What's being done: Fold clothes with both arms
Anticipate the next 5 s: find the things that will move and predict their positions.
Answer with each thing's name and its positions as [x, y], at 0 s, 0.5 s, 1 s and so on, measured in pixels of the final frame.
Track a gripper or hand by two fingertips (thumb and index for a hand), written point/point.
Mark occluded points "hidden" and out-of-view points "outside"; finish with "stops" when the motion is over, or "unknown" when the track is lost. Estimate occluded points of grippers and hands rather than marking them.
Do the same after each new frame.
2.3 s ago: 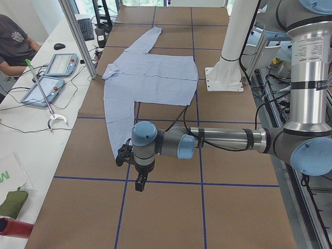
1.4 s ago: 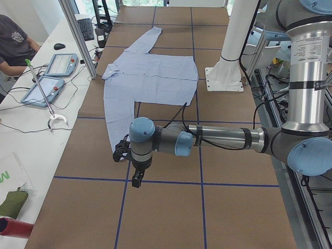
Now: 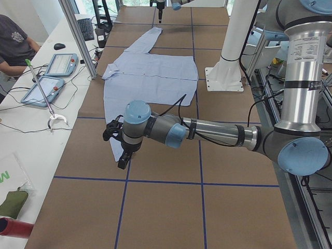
robot's left gripper: [123, 166]/[133, 150] [123, 164]/[132, 148] [126, 160]/[135, 144] [126, 159]/[135, 143] [126, 158]/[135, 142] [126, 157]/[135, 141] [125, 156]/[135, 140] stops
robot's right gripper: [161, 23]/[161, 19] [162, 29]/[163, 24] [161, 30]/[161, 26] stops

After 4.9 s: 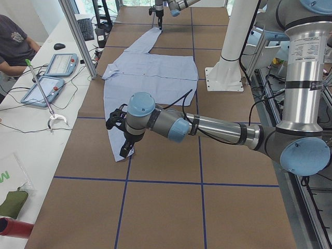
robot's right gripper: [161, 30]/[162, 28] [162, 29]/[162, 29] [161, 28]/[161, 28] [159, 22]/[159, 22] [154, 19]/[154, 19] [145, 26]/[145, 26] [133, 38]/[133, 38] [129, 49]/[129, 49] [131, 63]/[131, 63] [131, 74]/[131, 73] [133, 79]/[131, 74]

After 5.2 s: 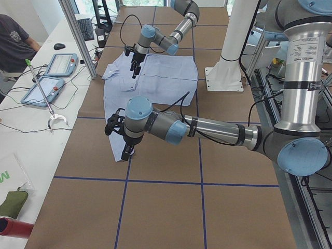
hand on the left: outside outside [28, 42]/[31, 45] [26, 45]/[29, 49] [24, 49]/[27, 53] [22, 52]/[24, 56] [20, 51]/[23, 54] [20, 52]/[23, 56] [20, 54]/[22, 57] stops
hand on the right: outside outside outside outside outside [7, 49]/[5, 54] [7, 49]/[6, 54] [8, 51]/[8, 56] [9, 53]/[10, 59] [10, 55]/[12, 61] [12, 55]/[14, 61]
robot's left gripper: [126, 157]/[134, 141] [129, 151]/[133, 135] [129, 152]/[129, 136] [128, 157]/[127, 142] [124, 160]/[123, 145] [126, 158]/[125, 143] [128, 157]/[127, 144] [127, 156]/[126, 150] [127, 155]/[127, 153] [127, 151]/[127, 151] [124, 133]/[124, 133]
robot's right gripper: [134, 78]/[132, 72] [136, 67]/[135, 60] [141, 47]/[141, 41] [148, 30]/[147, 25] [153, 22]/[151, 17] stops

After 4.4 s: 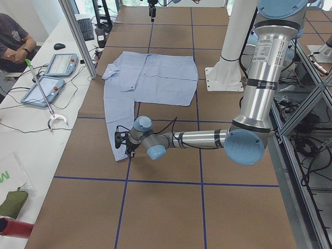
light blue shirt: [145, 87] [146, 86] [146, 85] [148, 82] [150, 79] stops
hand on the right: [10, 55]/[11, 61] [12, 55]/[13, 61] [13, 55]/[15, 61] [13, 55]/[15, 61] [12, 55]/[14, 62] [12, 55]/[14, 62] [13, 56]/[15, 62] [14, 56]/[15, 62] [14, 55]/[16, 61] stops
robot's left gripper: [127, 153]/[127, 153] [125, 139]/[125, 139] [121, 110]/[121, 110] [127, 78]/[127, 78] [129, 53]/[129, 53] [129, 44]/[129, 44] [135, 48]/[135, 48] [139, 55]/[139, 55] [144, 57]/[144, 55] [149, 58]/[147, 49] [149, 61]/[147, 51]
robot's right gripper: [153, 22]/[151, 17] [154, 23]/[152, 17] [156, 23]/[154, 18] [158, 23]/[157, 18] [161, 22]/[159, 17] [161, 23]/[160, 17] [161, 23]/[160, 17] [161, 23]/[160, 17] [161, 23]/[159, 17] [160, 23]/[159, 17] [159, 25]/[158, 20]

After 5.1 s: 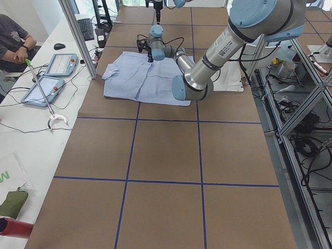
robot's left gripper: [149, 62]/[147, 51] [151, 70]/[150, 59] [155, 73]/[155, 63] stops
robot's right gripper: [159, 26]/[158, 20] [164, 35]/[165, 31] [173, 42]/[174, 38] [183, 51]/[184, 46] [188, 56]/[189, 50] [190, 58]/[190, 53] [191, 60]/[191, 54] [191, 60]/[192, 55] stops

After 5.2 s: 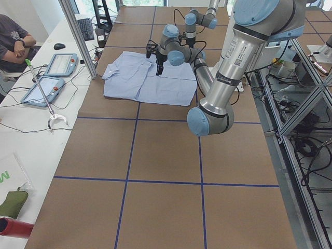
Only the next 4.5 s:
hand on the right: [15, 52]/[17, 57] [11, 52]/[12, 58] [7, 51]/[8, 59] [8, 52]/[11, 59] [8, 53]/[12, 60] [9, 53]/[13, 60] [10, 53]/[14, 60] [9, 53]/[14, 59] [9, 53]/[12, 58] [9, 53]/[12, 57]
robot's left gripper: [157, 76]/[157, 65] [162, 86]/[162, 75] [174, 96]/[173, 86] [179, 102]/[178, 92] [181, 105]/[180, 95] [182, 106]/[182, 98] [183, 106]/[182, 100] [182, 107]/[182, 101] stops

